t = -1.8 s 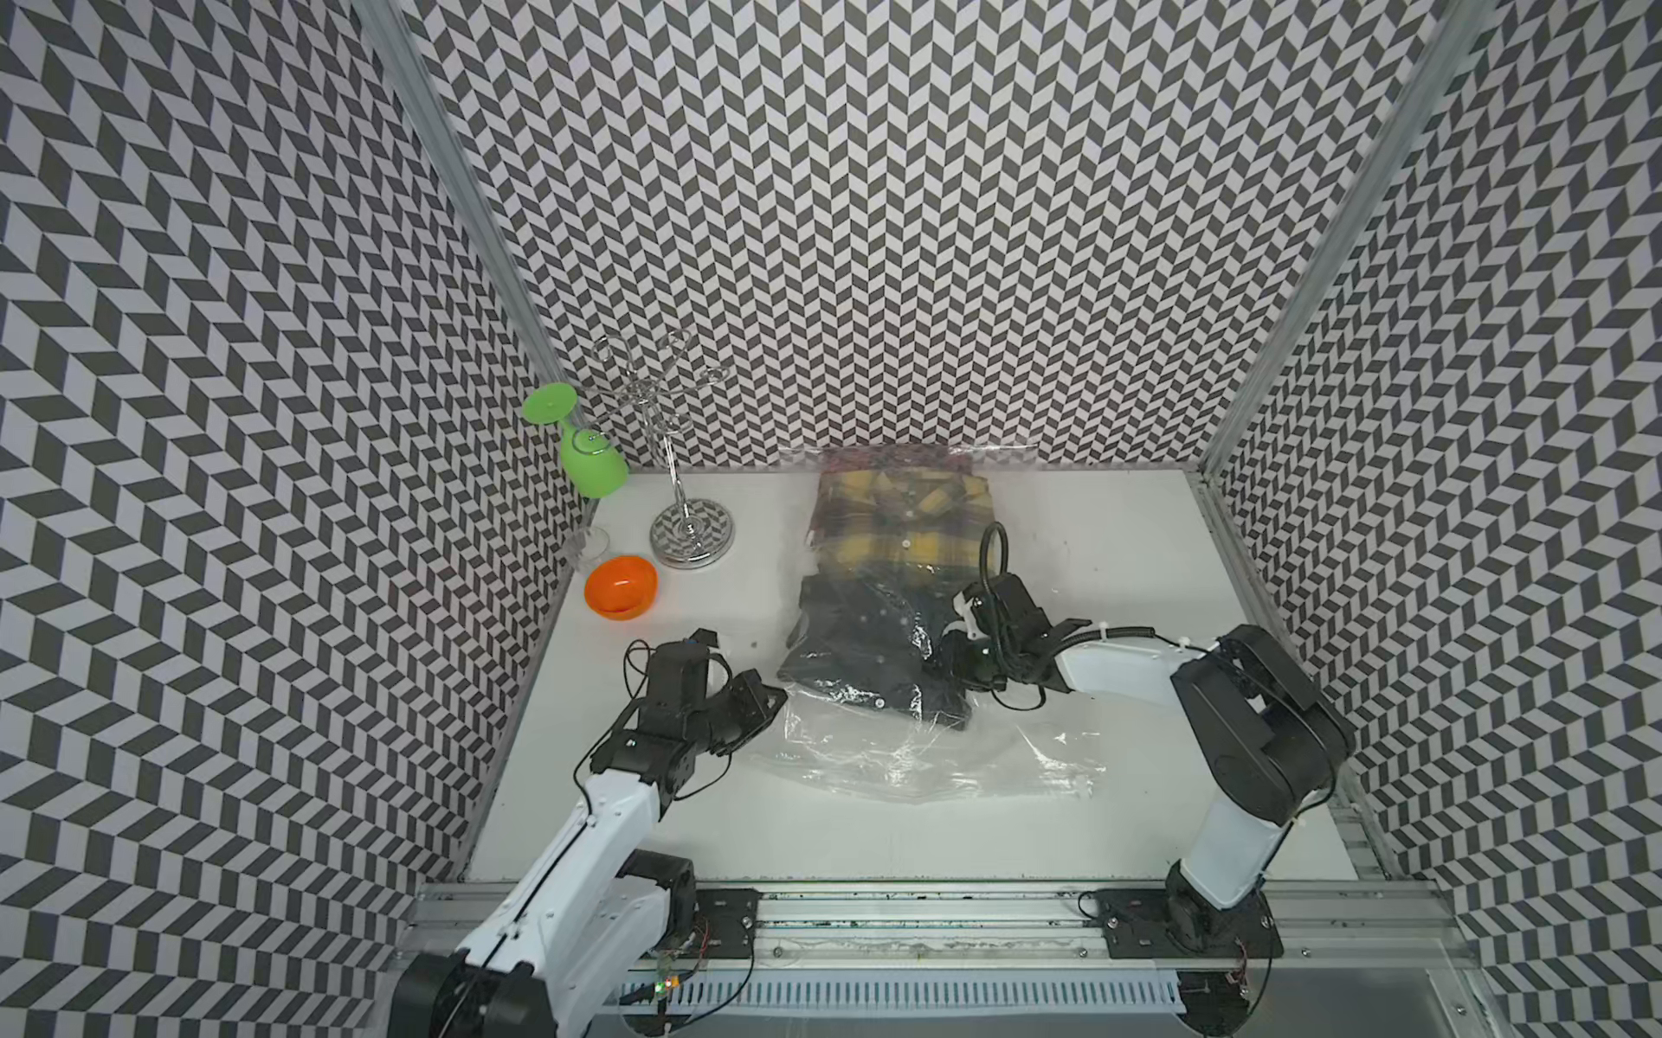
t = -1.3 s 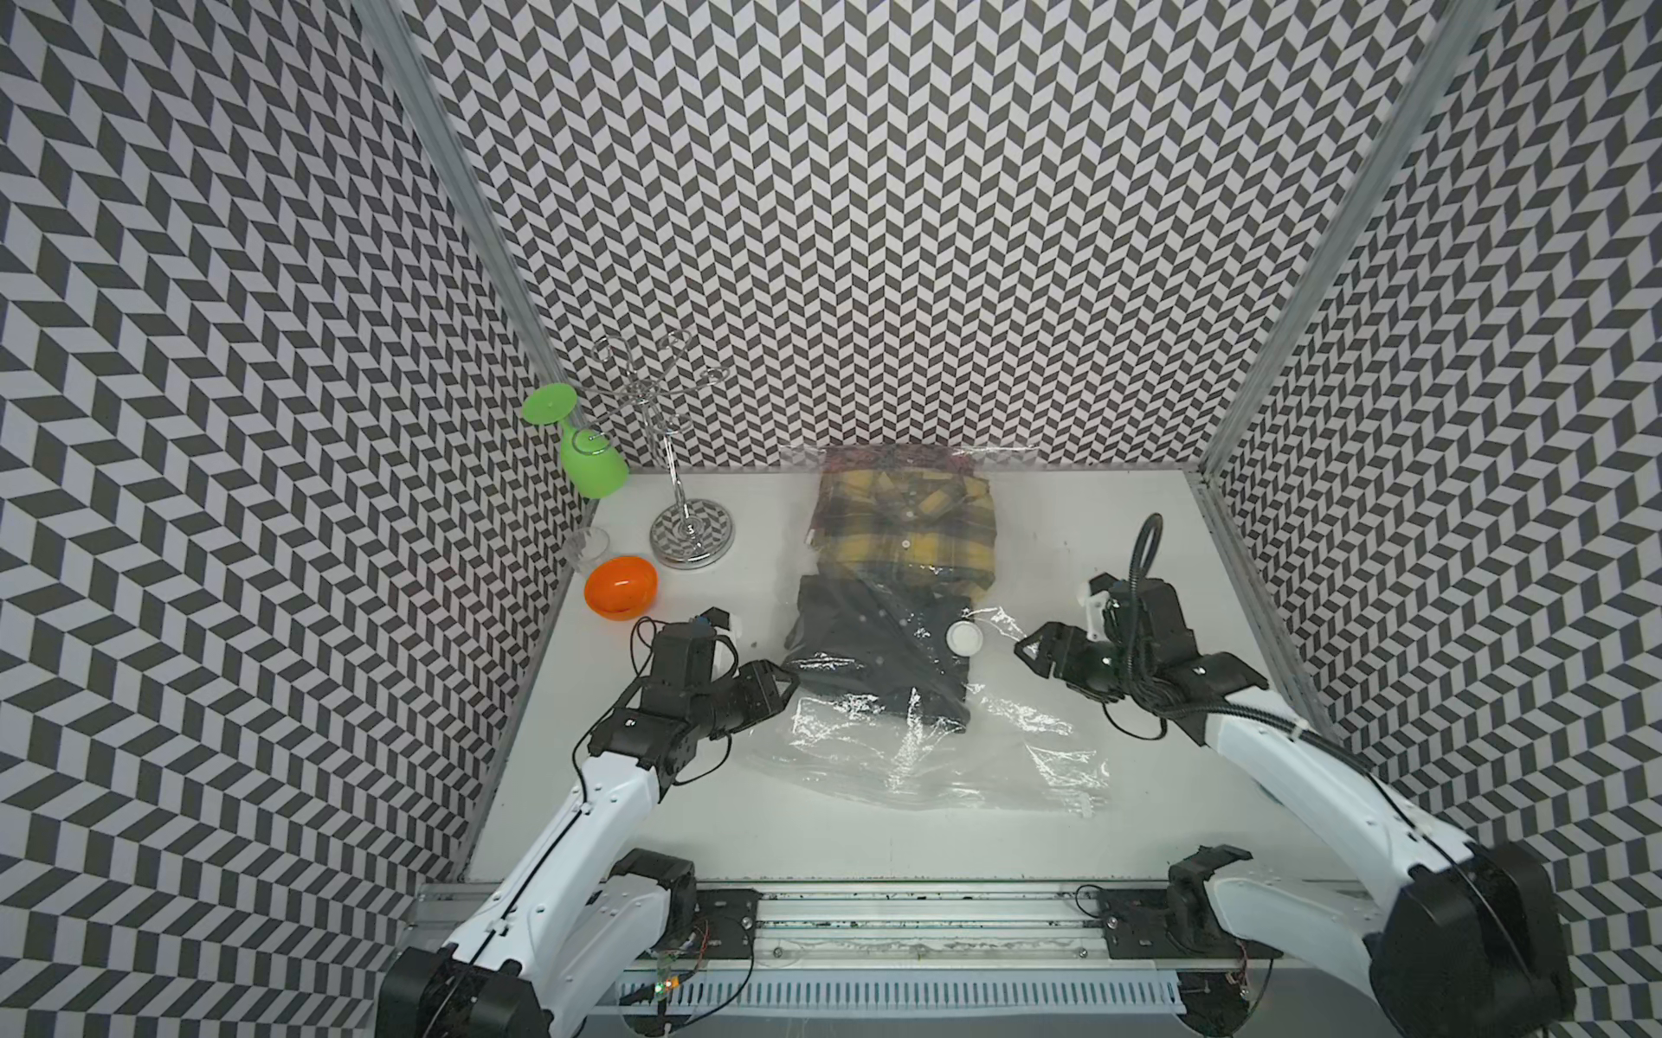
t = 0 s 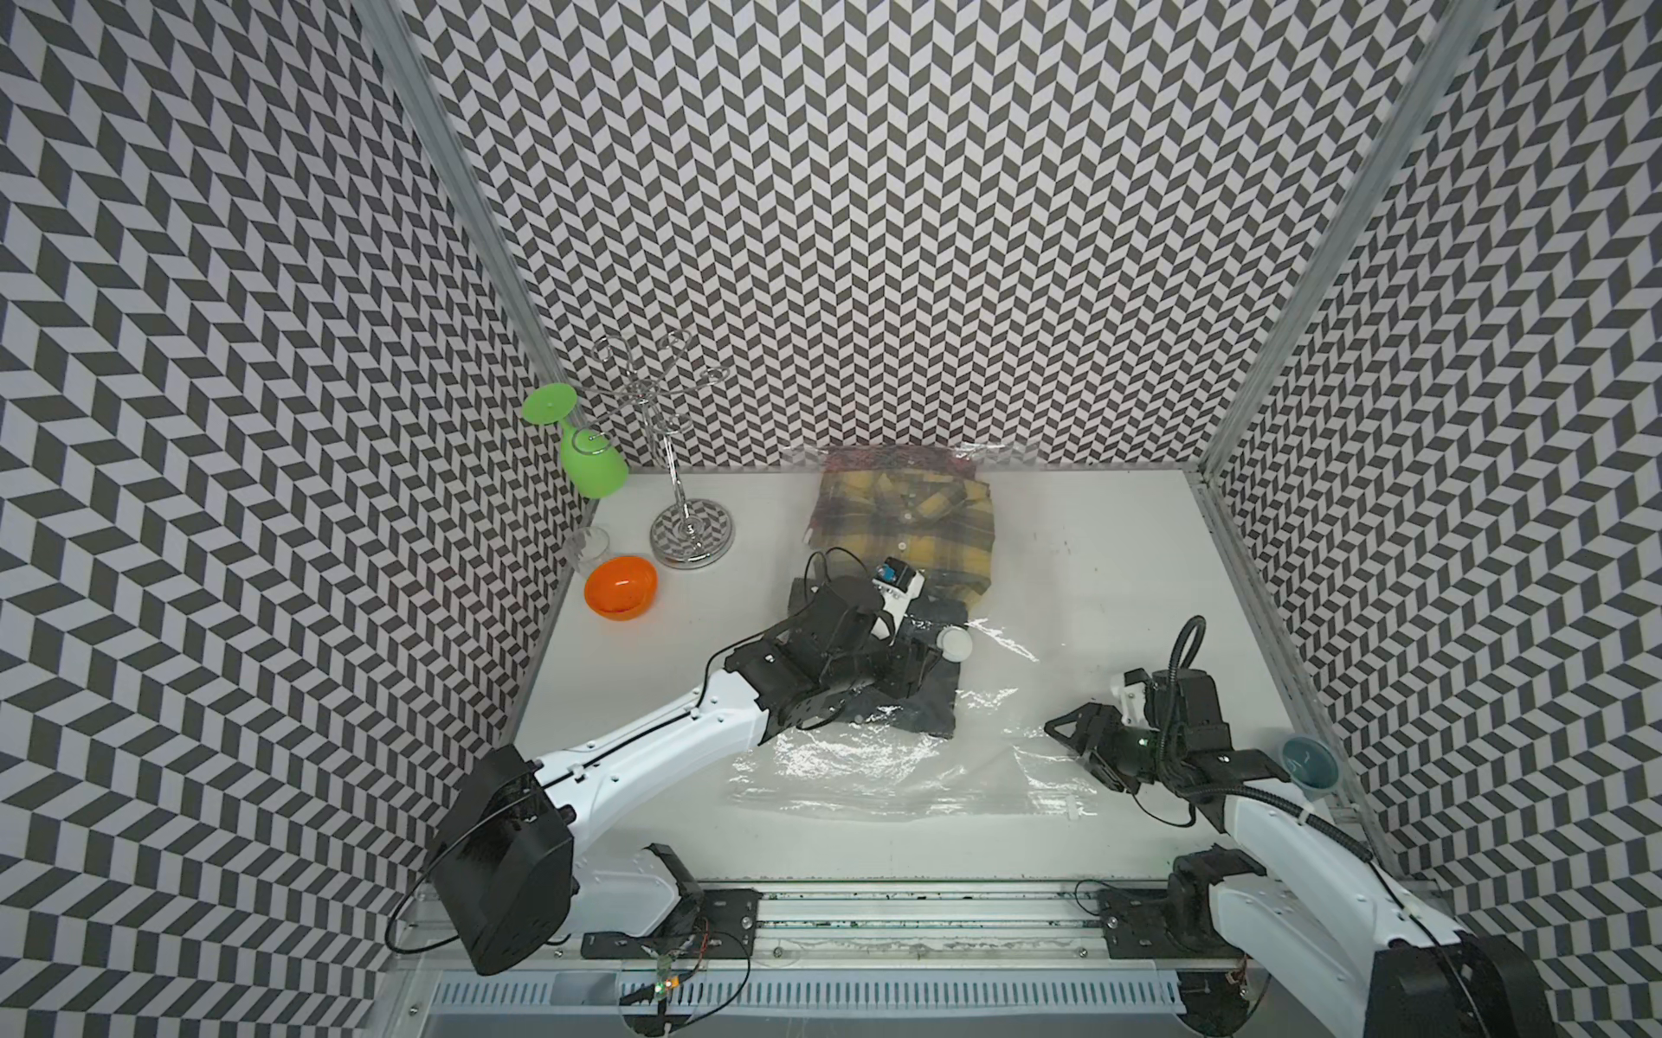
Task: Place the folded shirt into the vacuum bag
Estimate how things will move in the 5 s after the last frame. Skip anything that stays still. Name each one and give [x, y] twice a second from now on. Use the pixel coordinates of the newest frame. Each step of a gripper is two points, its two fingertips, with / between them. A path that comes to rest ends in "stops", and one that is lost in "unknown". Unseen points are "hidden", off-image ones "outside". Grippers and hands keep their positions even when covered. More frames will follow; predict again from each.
clear vacuum bag: [914, 638] [911, 635] [909, 631] [906, 628] [906, 626] [904, 618] [896, 615] stops
left gripper: [925, 667]/[917, 682] [959, 718]/[953, 734] [994, 769]/[989, 785] [1028, 820]/[1026, 836] [1012, 795]/[1009, 812] [995, 745]/[989, 758] [956, 657]/[950, 664] [941, 654]/[935, 664] [948, 666]/[943, 675] stops
right gripper: [1052, 719]/[1047, 732] [1046, 702]/[1042, 713] [1040, 684]/[1038, 694] [1034, 667]/[1034, 675] [1034, 657]/[1034, 666] [1034, 610]/[1036, 620] [1008, 592]/[1010, 599] [1025, 609]/[1027, 617] [1012, 631]/[1014, 639] [1003, 640]/[1006, 648] [987, 647]/[989, 654]

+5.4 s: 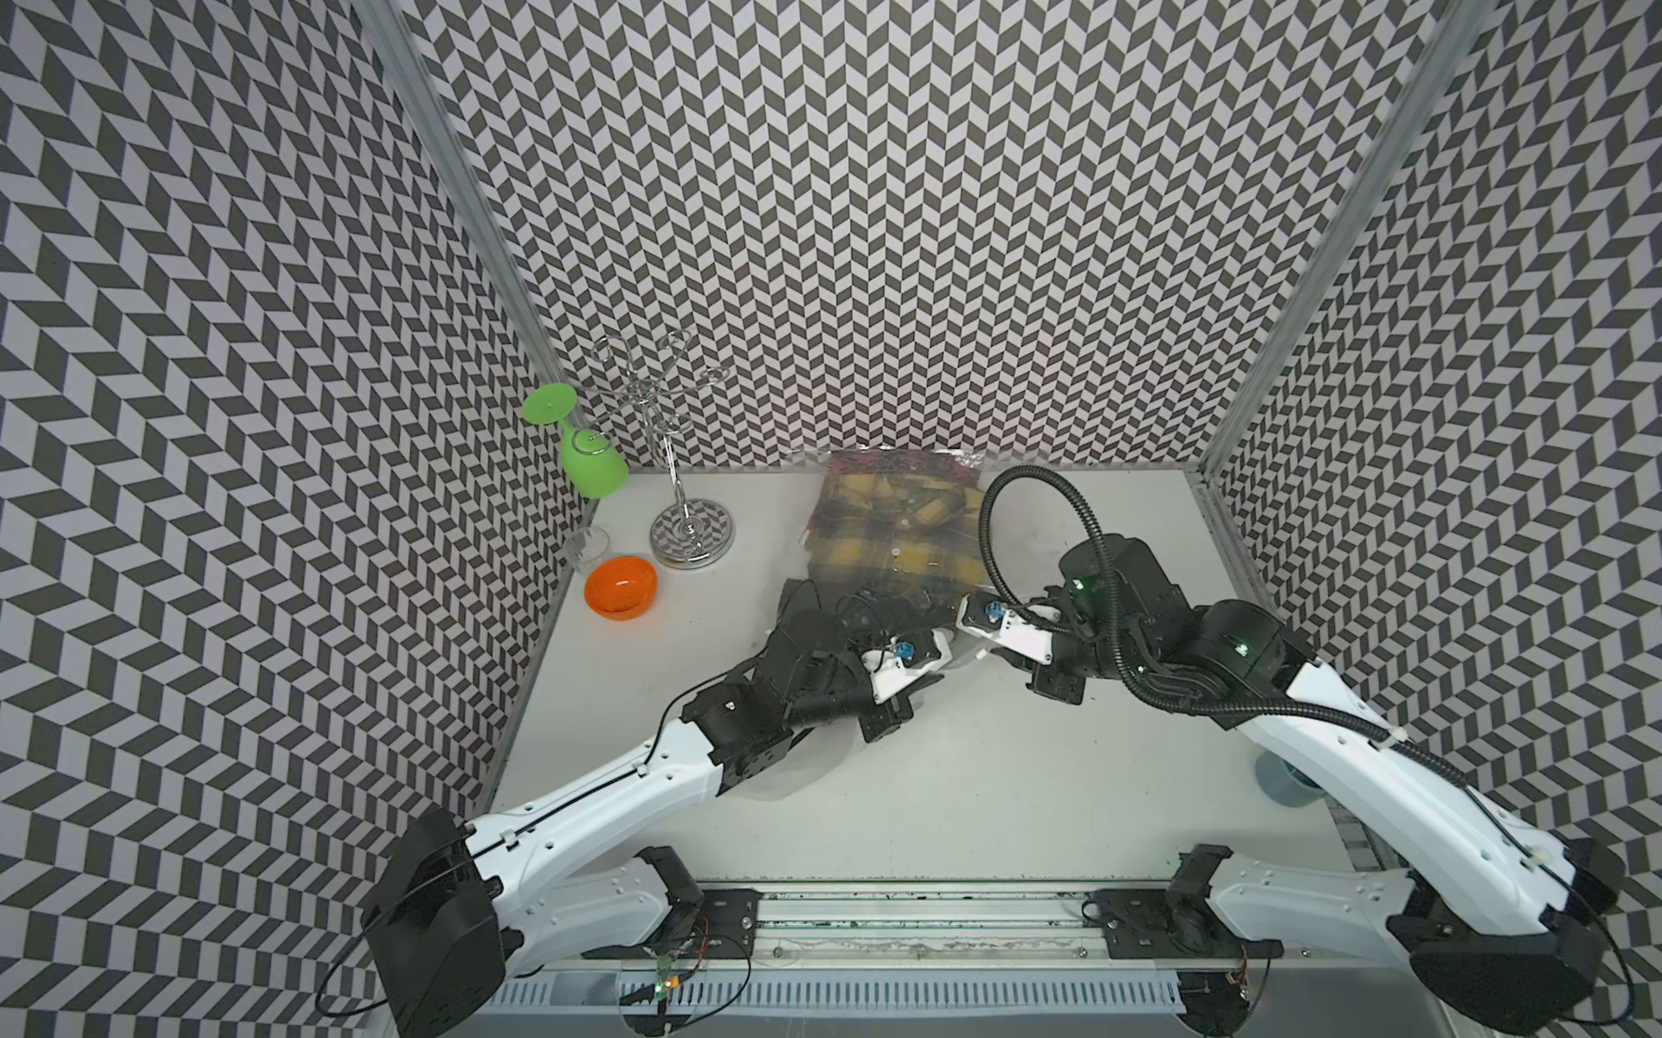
left gripper: [945, 672]/[940, 680] [945, 653]/[948, 683] [961, 638]/[971, 682] [980, 643]/[991, 675] [986, 655]/[991, 669] [995, 662]/[996, 670] [1000, 666]/[1000, 674] [996, 665]/[996, 673] [986, 666]/[985, 673] [974, 667]/[971, 675] [968, 668]/[965, 676]
right gripper: [987, 649]/[989, 657] [985, 650]/[988, 658] [983, 653]/[985, 661] [982, 655]/[984, 663] [982, 657]/[984, 664] [986, 660]/[989, 667] [997, 663]/[1000, 671] [1011, 659]/[1012, 667] [1027, 639]/[1027, 647] [1044, 615]/[1044, 623] [1054, 603]/[1054, 611]

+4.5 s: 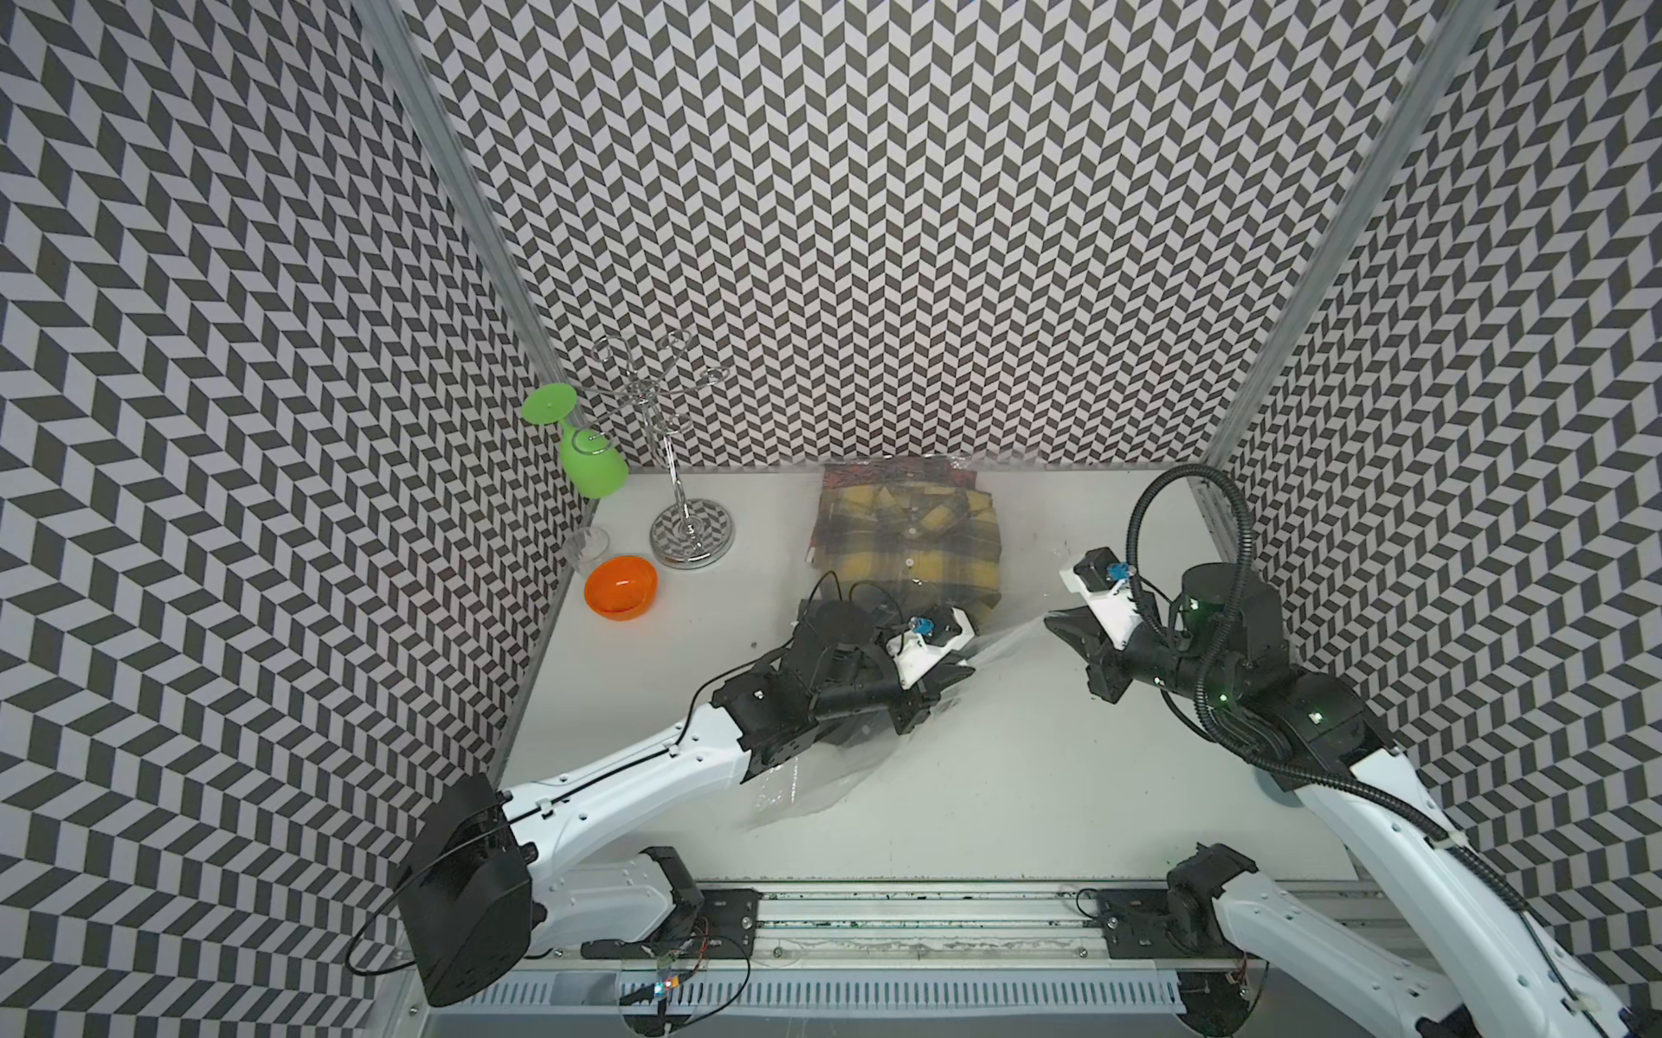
dark folded shirt: [870, 664] [880, 664] [888, 664] [887, 664] [886, 664] [886, 664] [886, 664] [886, 664] [888, 664] [901, 664] [915, 664]
right gripper: [1044, 615]/[1044, 623] [1054, 603]/[1054, 611] [1073, 586]/[1057, 605] [1003, 583]/[988, 610] [969, 621]/[965, 643] [985, 657]/[980, 675] [985, 668]/[980, 686] [982, 672]/[977, 688] [994, 666]/[989, 677] [1019, 646]/[1015, 655] [1043, 625]/[1040, 633]

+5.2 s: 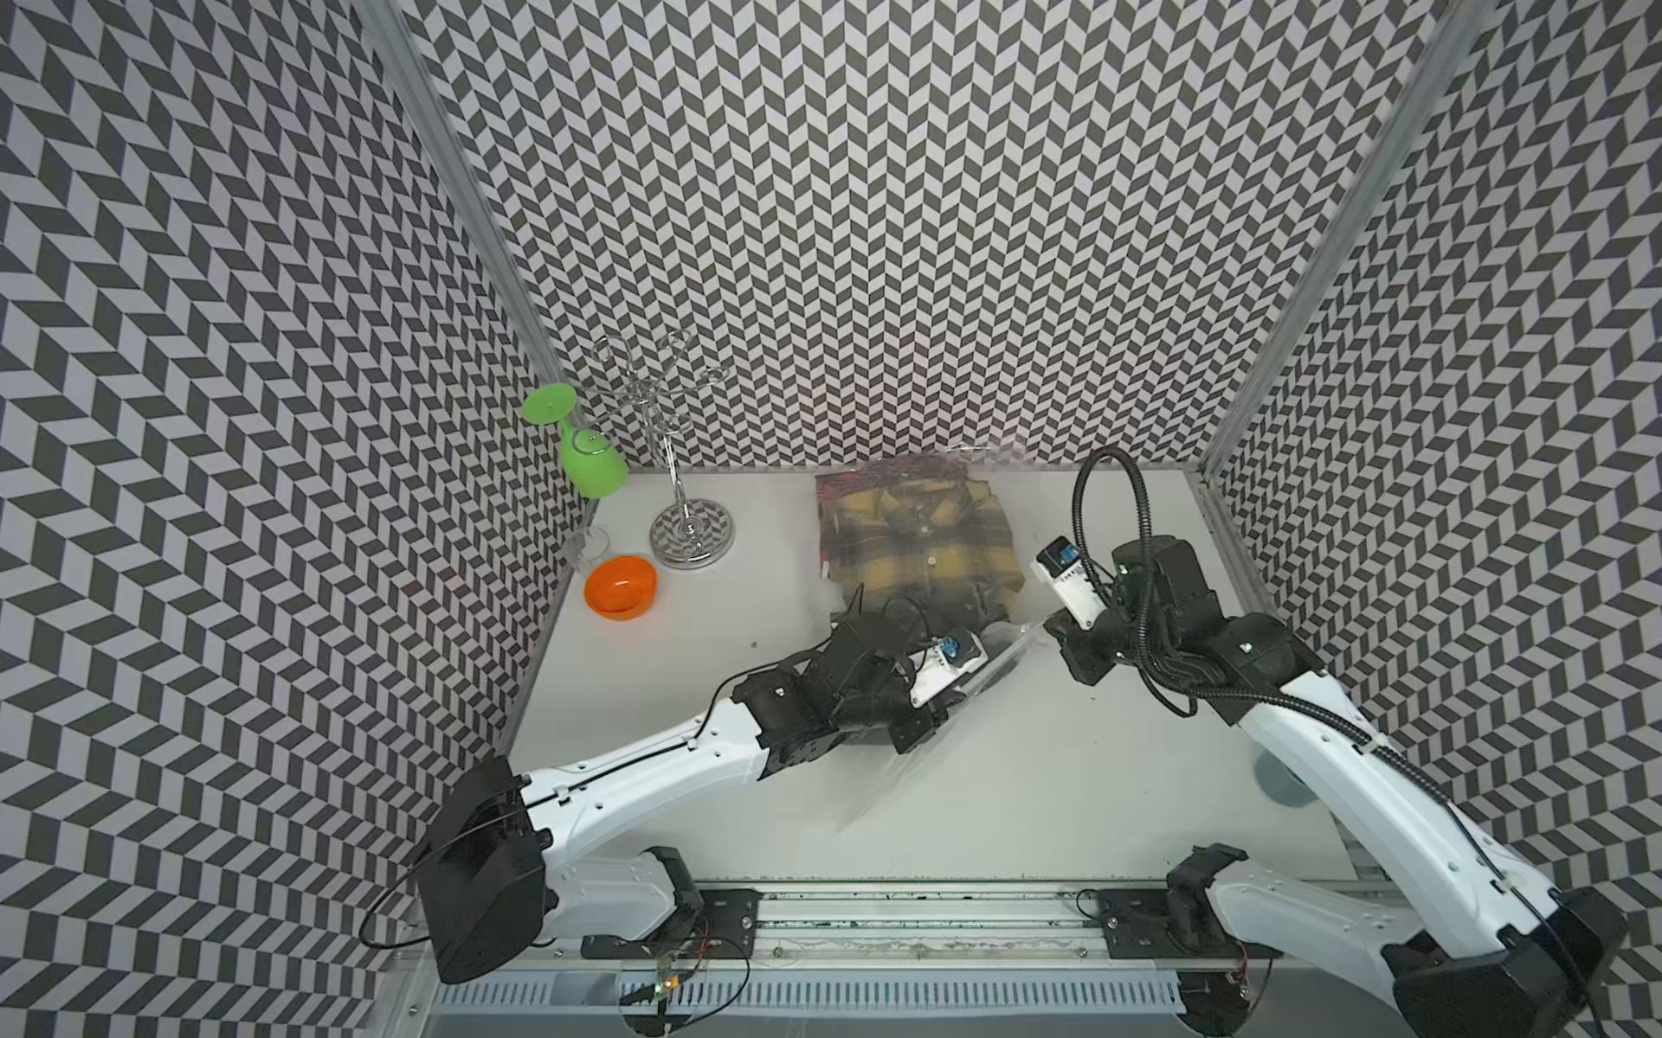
dark folded shirt: [917, 664] [917, 664] [917, 664] [913, 664] [909, 664] [906, 664] [906, 664] [906, 664] [924, 664] [955, 661] [975, 654]
left gripper: [966, 693]/[961, 701] [961, 695]/[956, 703] [945, 688]/[940, 695] [942, 692]/[937, 700] [940, 697]/[934, 705] [938, 701]/[932, 708] [940, 706]/[935, 714] [943, 706]/[938, 714] [956, 715]/[951, 723] [959, 721]/[954, 732] [963, 734]/[958, 744]
right gripper: [1047, 620]/[1044, 628] [1044, 620]/[1041, 628] [1047, 618]/[1026, 638] [1019, 636]/[1004, 656] [991, 655]/[981, 674] [969, 672]/[963, 690] [976, 685]/[971, 701] [987, 690]/[984, 701] [1009, 679]/[1006, 689] [1038, 651]/[1035, 661] [1058, 637]/[1058, 647]

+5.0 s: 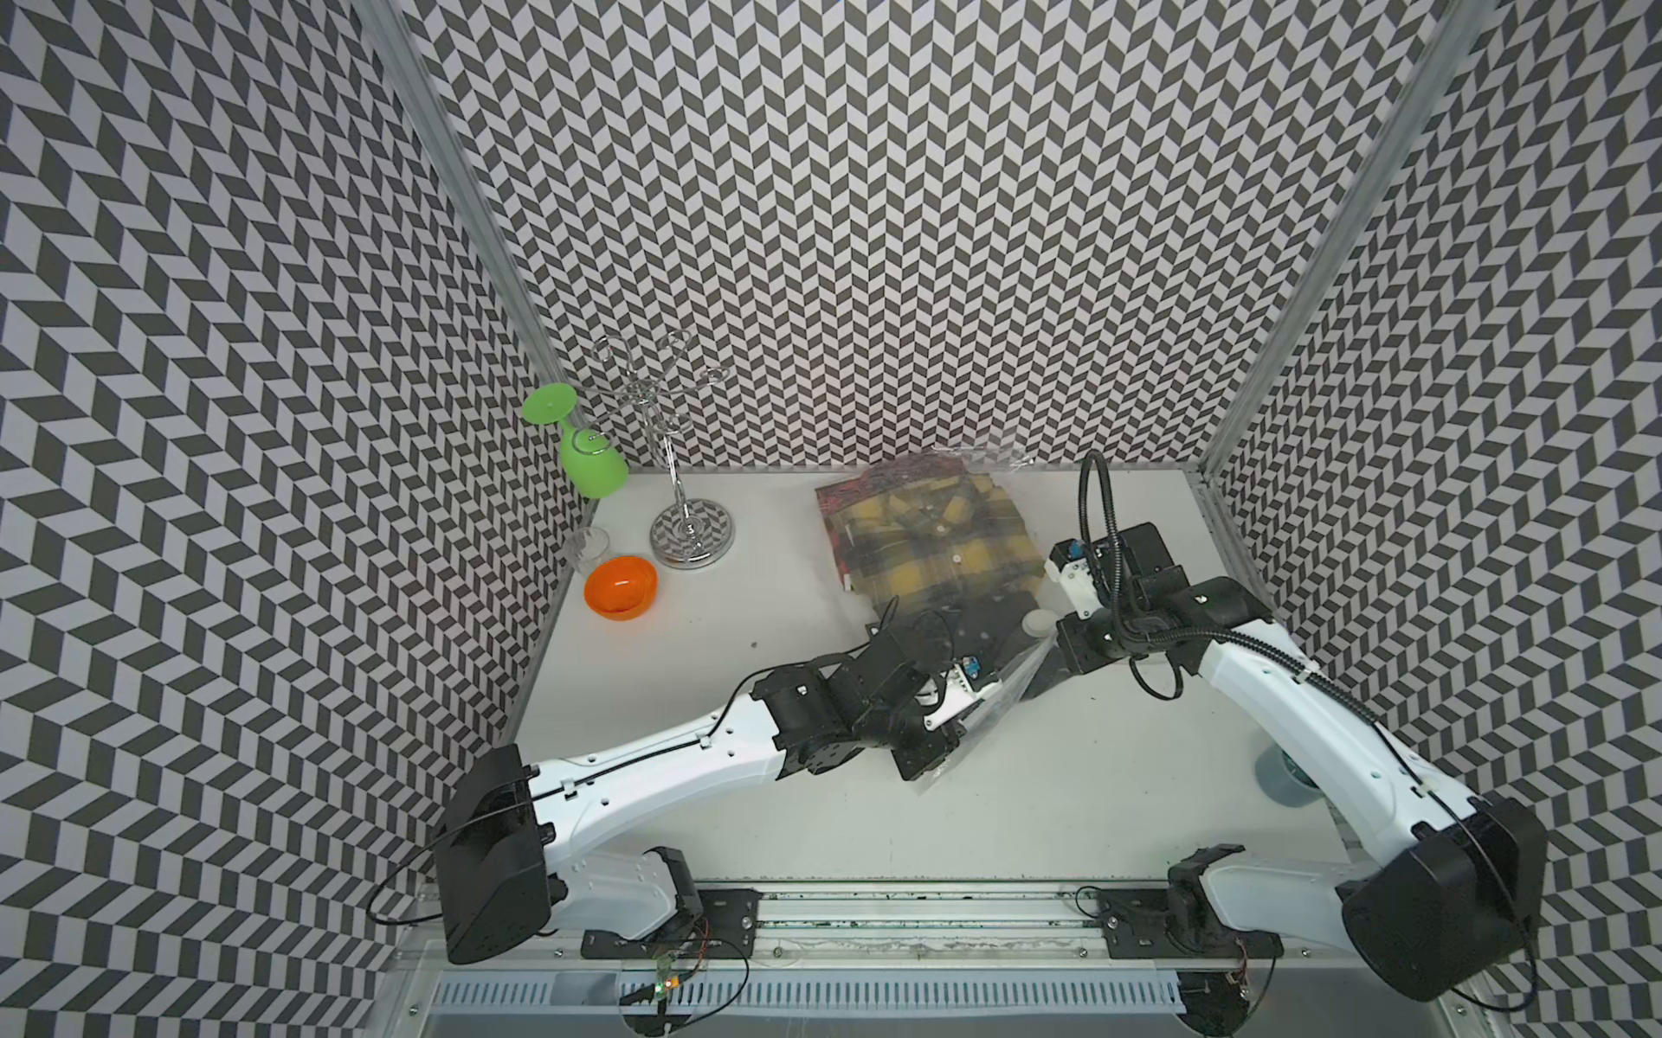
left gripper: [963, 734]/[958, 745] [975, 739]/[970, 749] [981, 742]/[976, 752] [996, 738]/[991, 749] [1015, 732]/[1010, 742] [1016, 723]/[1011, 733] [1006, 721]/[1001, 731] [993, 728]/[988, 739] [1009, 713]/[1004, 723] [994, 706]/[989, 717] [984, 715]/[979, 725]
right gripper: [1060, 636]/[1060, 646] [1075, 629]/[1075, 639] [1080, 628]/[1080, 638] [1086, 621]/[1086, 631] [1091, 613]/[1091, 623] [1093, 611]/[1093, 621] [1093, 613]/[1093, 623] [1090, 615]/[1090, 625] stops

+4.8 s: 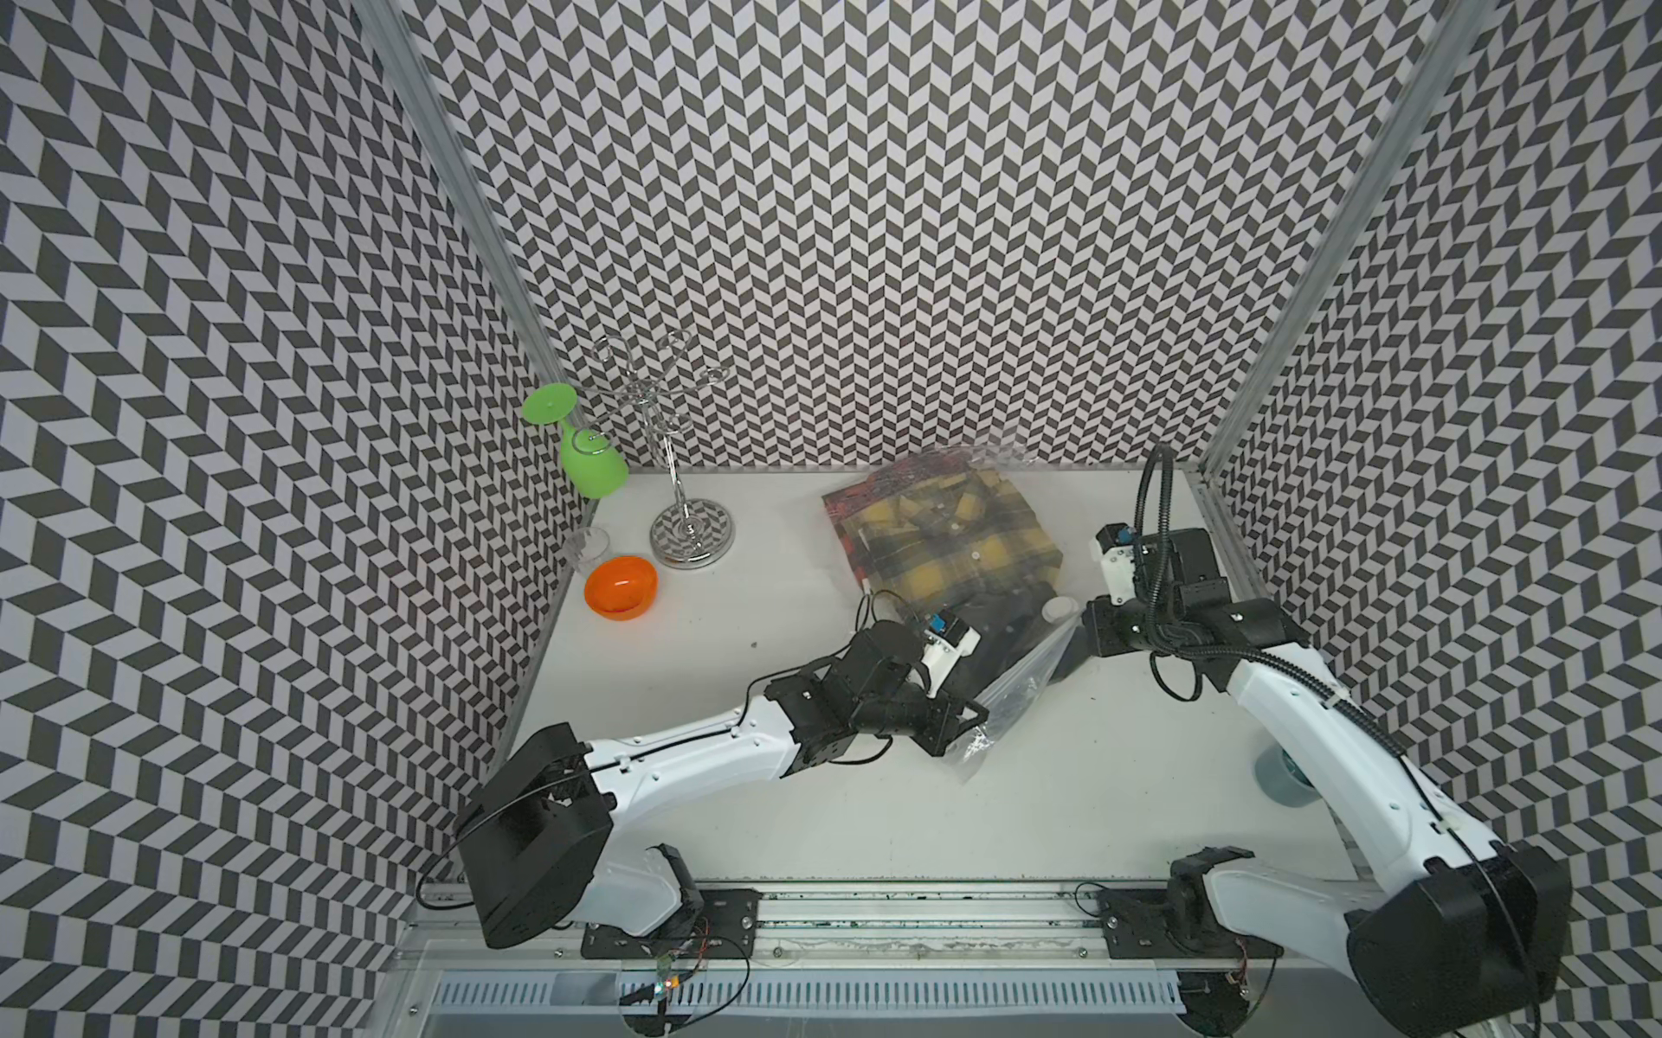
dark folded shirt: [992, 649] [990, 651] [987, 651] [985, 653] [982, 662] [988, 673] [954, 671] [912, 672] stops
clear vacuum bag: [971, 599] [971, 602] [969, 602] [969, 604] [973, 615] [1001, 643] [972, 638] [955, 644] stops
left gripper: [987, 711]/[982, 721] [980, 720]/[975, 730] [975, 719]/[970, 730] [968, 721]/[962, 731] [951, 753]/[944, 763] [935, 711]/[928, 725] [884, 619]/[870, 641] [846, 597]/[830, 633] [695, 605]/[748, 600] [649, 605]/[734, 592] [642, 600]/[731, 588]
right gripper: [1083, 620]/[1083, 631] [1081, 625]/[1081, 635] [1080, 625]/[1080, 636] [1076, 627]/[1076, 638] [1040, 603]/[1061, 634] [1031, 611]/[1040, 639] [956, 652]/[961, 678] [971, 620]/[974, 654] [1095, 620]/[1154, 648] [1100, 608]/[1179, 628] [1110, 586]/[1190, 612]

